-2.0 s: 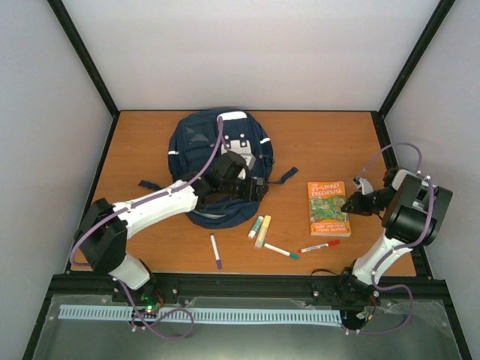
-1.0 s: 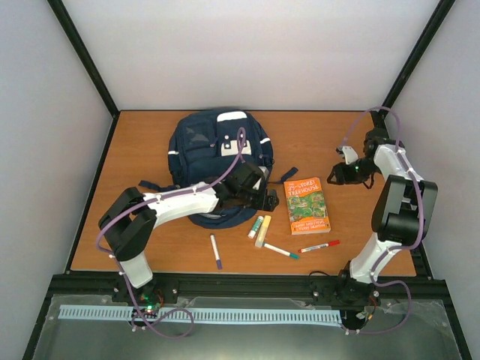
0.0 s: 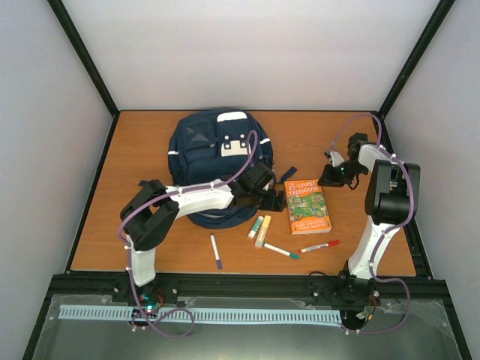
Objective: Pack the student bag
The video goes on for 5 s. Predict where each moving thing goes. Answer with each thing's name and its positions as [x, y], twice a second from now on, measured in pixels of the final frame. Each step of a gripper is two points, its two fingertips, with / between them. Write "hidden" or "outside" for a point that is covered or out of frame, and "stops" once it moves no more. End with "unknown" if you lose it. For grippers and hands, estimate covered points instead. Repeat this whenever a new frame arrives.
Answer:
orange paperback book: [307, 206] [308, 206] [309, 206] [310, 206] [311, 206] [313, 205] [315, 204] [306, 197] [289, 183] [284, 192] [281, 199]
robot's left gripper: [264, 204]/[286, 206] [270, 209]/[293, 206] [280, 207]/[302, 202] [287, 205]/[307, 197] [292, 203]/[306, 195] [302, 197]/[309, 191] [303, 198]/[306, 195] [293, 192]/[297, 190] [275, 170]/[278, 170] [272, 181]/[274, 182] [271, 187]/[272, 188]
robot's right gripper: [319, 185]/[322, 185] [319, 185]/[321, 186] [319, 186]/[321, 186] [319, 186]/[321, 186] [319, 186]/[321, 186] [323, 187]/[326, 187] [323, 187]/[326, 187] [332, 186]/[341, 187] [319, 169]/[335, 163] [301, 176]/[308, 167] [302, 170]/[302, 167]

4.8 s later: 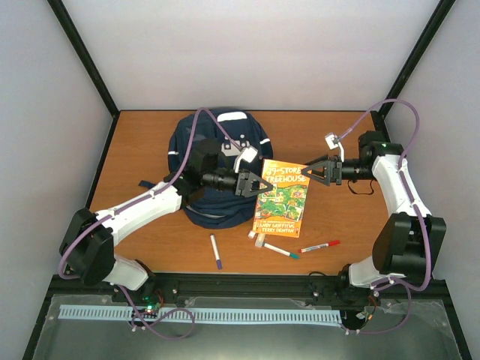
orange paperback book: [281, 198] [281, 200] [281, 197] [279, 199] [279, 196] [278, 194] [274, 194] [278, 186] [283, 177] [296, 171] [307, 169]
robot's left gripper: [271, 187]/[272, 188] [270, 188]/[272, 190] [275, 190]/[277, 192] [275, 192]/[276, 194] [274, 193]/[275, 195] [273, 188]/[274, 190] [268, 189]/[269, 190] [271, 174]/[273, 175] [266, 165]/[275, 169] [225, 174]/[241, 183] [223, 190]/[235, 201]
robot's right gripper: [302, 171]/[303, 167] [302, 171]/[301, 170] [301, 170]/[301, 169] [301, 171]/[300, 169] [293, 183]/[292, 179] [293, 175]/[292, 173] [294, 183]/[292, 178] [289, 190]/[286, 186] [290, 187]/[290, 186] [300, 186]/[302, 184] [314, 181]/[317, 179]

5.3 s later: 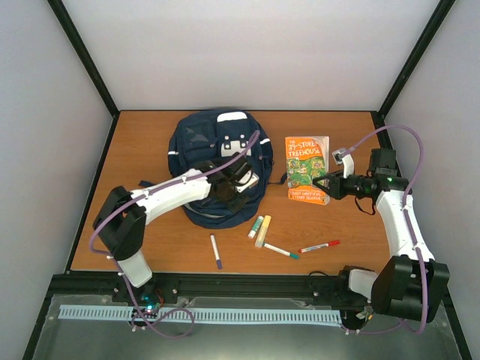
orange paperback book: [307, 169] [307, 170] [306, 170] [303, 170] [300, 170] [283, 194] [261, 204] [238, 206] [225, 204] [223, 199] [222, 194]
robot's left gripper: [232, 195]/[242, 206] [238, 199]/[247, 210] [238, 200]/[245, 210] [239, 201]/[240, 203] [242, 179]/[243, 180] [241, 161]/[242, 163] [240, 155]/[241, 156] [233, 149]/[235, 150] [230, 147]/[231, 148] stops
robot's right gripper: [314, 181]/[317, 180] [314, 181]/[317, 180] [314, 182]/[317, 180] [313, 182]/[316, 181] [308, 178]/[310, 180] [291, 200]/[293, 203] [270, 215]/[272, 216] [243, 209]/[245, 211] [234, 205]/[235, 206] [232, 201]/[234, 202] [229, 194]/[231, 195]

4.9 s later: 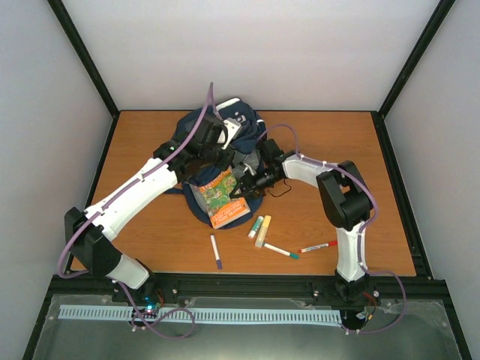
orange paperback book: [222, 196] [222, 190] [223, 191] [223, 191] [222, 190] [221, 187] [218, 183] [216, 180] [215, 178] hidden hidden
robot's left gripper: [228, 148]/[230, 149] [228, 148]/[230, 150] [227, 149]/[228, 150] [226, 149]/[228, 150] [226, 149]/[228, 150] [226, 149]/[228, 150] [226, 149]/[228, 150] [219, 147]/[221, 148] stops
robot's right gripper: [230, 197]/[233, 198] [230, 192]/[236, 194] [244, 195]/[251, 191] [241, 220]/[241, 218] [236, 215]/[236, 213] [234, 216]/[234, 215] [223, 201]/[223, 201] [217, 206]/[217, 205] [213, 211]/[213, 210] [206, 194]/[206, 194] [206, 186]/[206, 185]

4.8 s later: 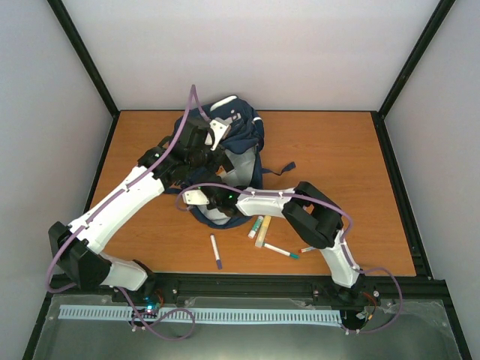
navy blue backpack: [219, 160] [219, 160] [220, 161] [221, 161] [221, 161] [221, 161] [221, 161] [221, 161] [221, 161] [226, 162] [235, 165]
robot's left gripper: [221, 147]/[223, 148] [222, 148]/[223, 149] [234, 156]/[238, 158] [225, 169]/[249, 178] [235, 125]/[258, 131] [230, 108]/[249, 106] [240, 114]/[259, 110] [239, 112]/[259, 110] [185, 129]/[217, 128] [157, 148]/[177, 134] [187, 134]/[203, 121]
robot's right gripper: [206, 186]/[205, 185] [215, 193]/[215, 188] [258, 213]/[259, 201] [290, 194]/[300, 180] stops

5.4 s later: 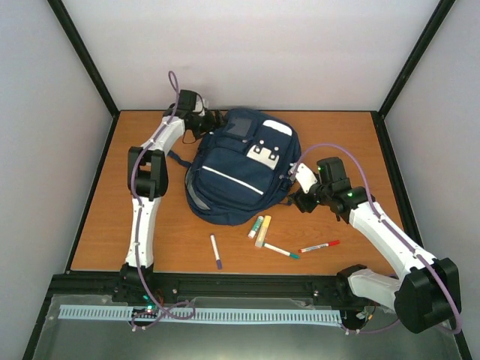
navy blue backpack: [242, 166] [243, 167] [243, 167] [246, 167] [253, 166] [257, 165] [257, 165] [257, 164] [265, 158] stops
robot's left gripper: [209, 132]/[226, 123] [178, 134]/[202, 125] [171, 181]/[195, 173] [189, 186]/[210, 175] [217, 190]/[238, 183] [193, 172]/[220, 170] [169, 169]/[198, 167] [180, 158]/[194, 157] [198, 166]/[211, 166] [217, 171]/[229, 176] [223, 171]/[235, 178]
robot's right gripper: [289, 197]/[301, 183] [287, 202]/[302, 184] [286, 208]/[303, 187] [285, 209]/[301, 188] [280, 215]/[293, 194] [288, 193]/[306, 171] [273, 185]/[287, 171] [275, 189]/[286, 181] [292, 169]/[304, 164] stops

